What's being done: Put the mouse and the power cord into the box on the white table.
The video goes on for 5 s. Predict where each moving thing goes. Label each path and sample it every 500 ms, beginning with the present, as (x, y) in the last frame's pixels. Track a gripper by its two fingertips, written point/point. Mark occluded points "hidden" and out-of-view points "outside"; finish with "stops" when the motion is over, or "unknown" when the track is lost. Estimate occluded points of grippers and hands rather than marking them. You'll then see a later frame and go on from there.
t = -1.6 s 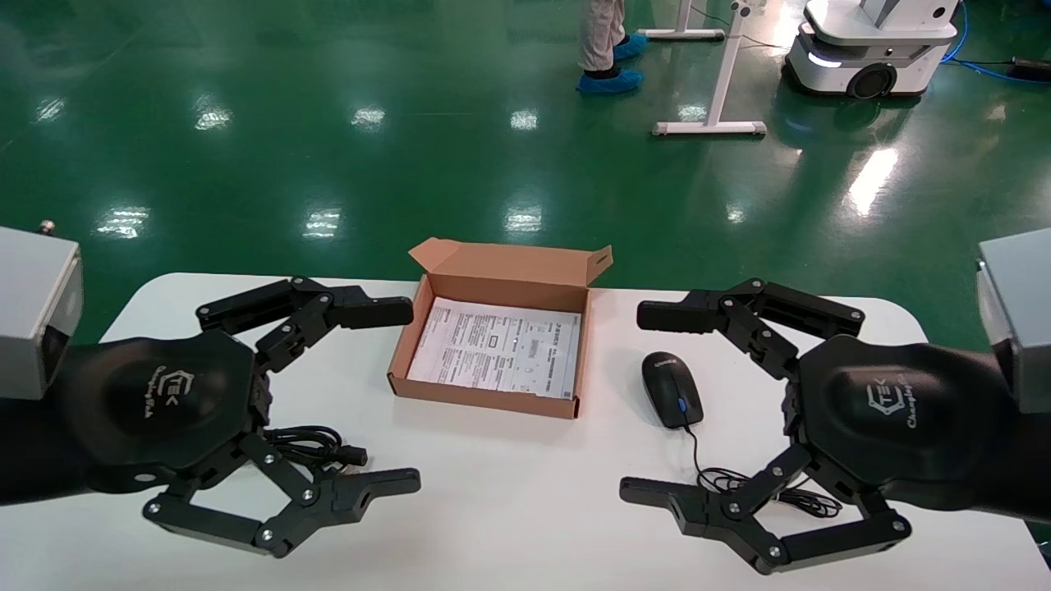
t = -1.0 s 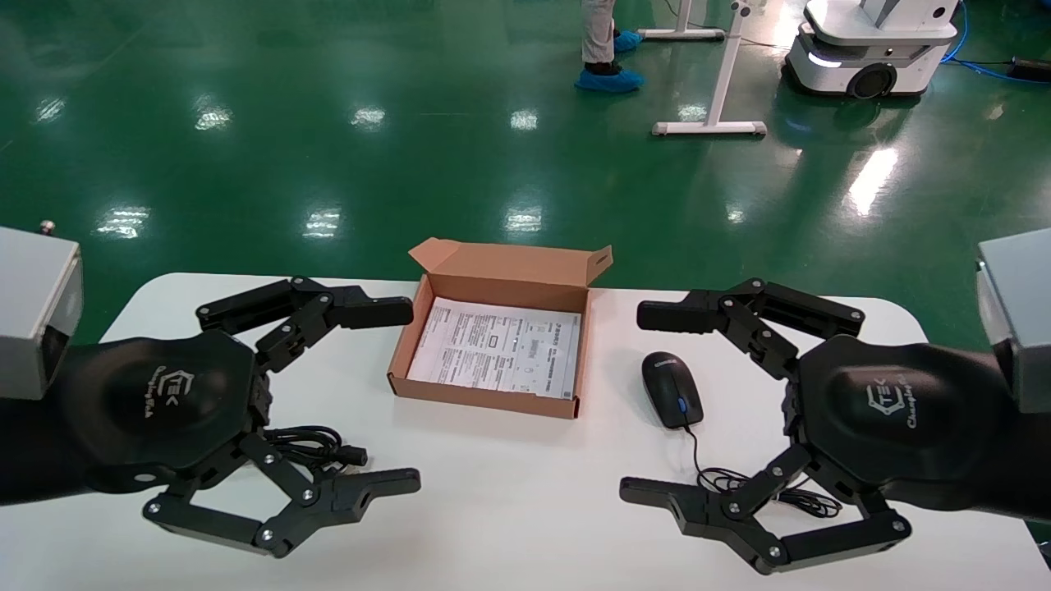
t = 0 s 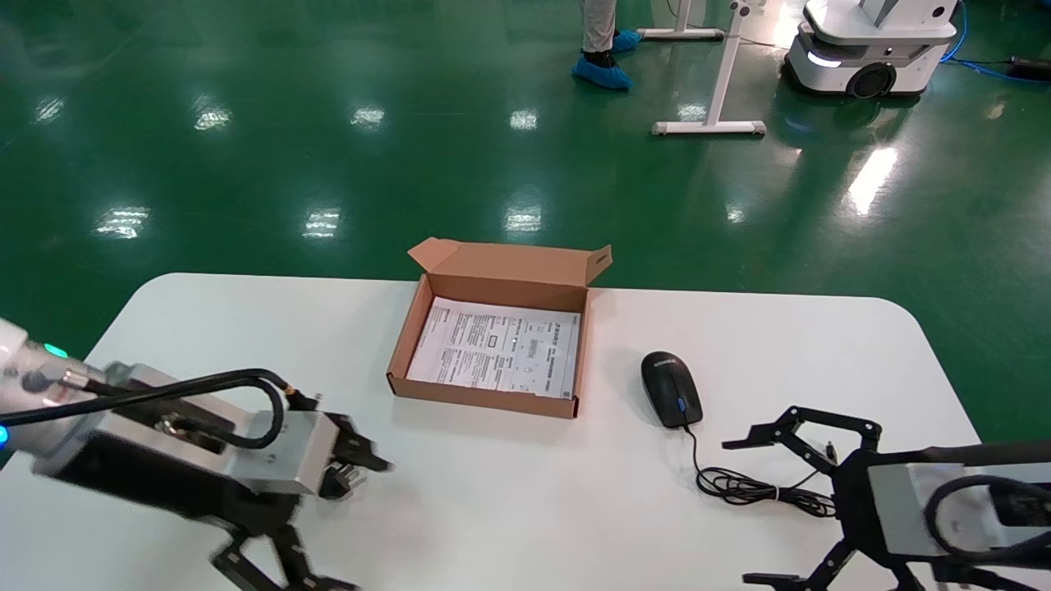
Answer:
black wired mouse: (675, 394) (675, 394) (675, 394) (675, 394) (671, 389) (667, 383) (663, 379) (637, 300) (564, 294) (465, 341) (472, 335)
black coiled power cord: (300, 453) (300, 453) (300, 453) (300, 453) (295, 461) (290, 470) (296, 465) (336, 228) (355, 116) (333, 125) (369, 178)
robot's left gripper: (344, 574)/(375, 479) (259, 514)/(294, 439) (256, 496)/(286, 426) (259, 501)/(288, 433) (264, 498)/(289, 439) (275, 486)/(288, 453) (289, 447)/(293, 437) (341, 227)/(341, 220) (390, 104)/(389, 97) (346, 129)/(345, 122) (351, 162)/(350, 155)
robot's right gripper: (751, 559)/(735, 455) (761, 531)/(740, 447) (765, 512)/(746, 437) (773, 515)/(755, 441) (768, 510)/(753, 447) (759, 497)/(750, 460) (754, 452)/(752, 440) (711, 268)/(711, 263) (555, 252)/(555, 247) (505, 294)/(505, 290) (510, 288)/(509, 280)

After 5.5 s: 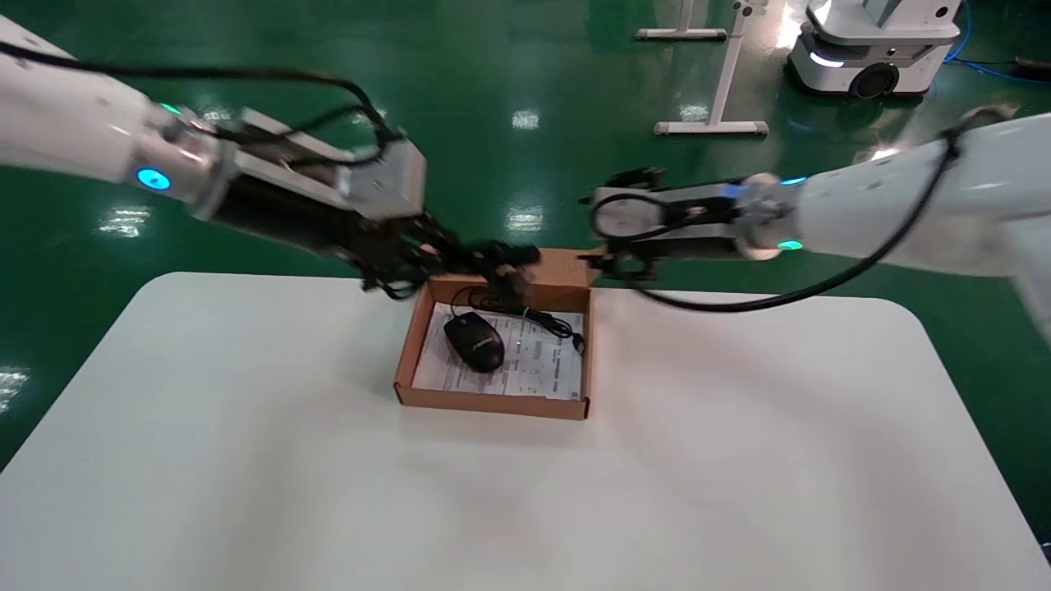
black coiled power cord: (455, 268) (510, 312) (508, 327) stops
robot's left gripper: (455, 253)/(455, 247) (509, 303)/(510, 297) (511, 326)/(513, 319) (547, 356)/(546, 334) (545, 368)/(535, 312) (491, 382)/(476, 294) (408, 446)/(404, 319) (388, 472)/(389, 332) (391, 467)/(391, 330) stops
robot's right gripper: (602, 258)/(602, 229) (751, 254)/(757, 196) (779, 279)/(789, 209) (725, 286)/(744, 215) (681, 297)/(705, 221) (659, 334)/(683, 244) (654, 438)/(665, 314) (657, 489)/(661, 346) (656, 474)/(662, 337) stops

